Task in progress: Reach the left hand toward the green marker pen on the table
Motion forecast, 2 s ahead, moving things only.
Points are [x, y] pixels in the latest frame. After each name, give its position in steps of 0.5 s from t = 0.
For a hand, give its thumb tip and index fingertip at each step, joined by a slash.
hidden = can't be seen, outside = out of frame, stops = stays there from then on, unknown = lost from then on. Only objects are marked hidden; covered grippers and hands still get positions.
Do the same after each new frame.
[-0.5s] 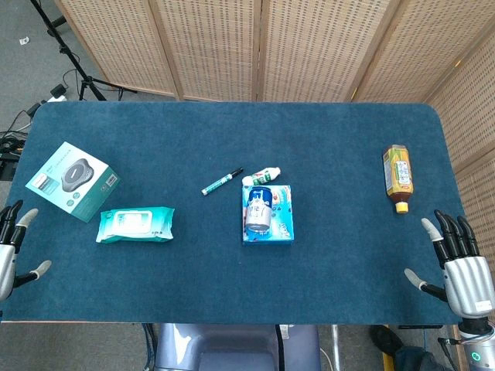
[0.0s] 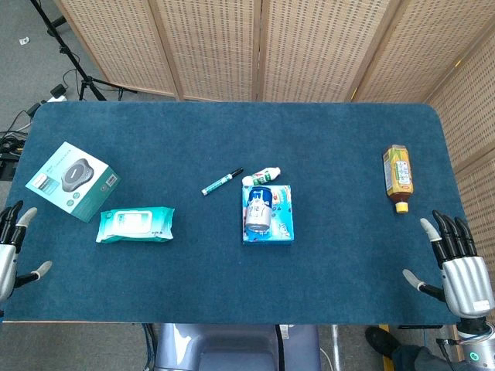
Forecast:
left robot hand: [51, 263]/[36, 209] [88, 207]/[84, 161] [163, 199]/[172, 164] [190, 206]/[198, 175] [195, 209]/[203, 181]
right robot hand: [405, 271]/[422, 220] [411, 264]/[431, 211] [416, 256]/[438, 203] [424, 251]/[447, 199] [426, 250]/[450, 198]

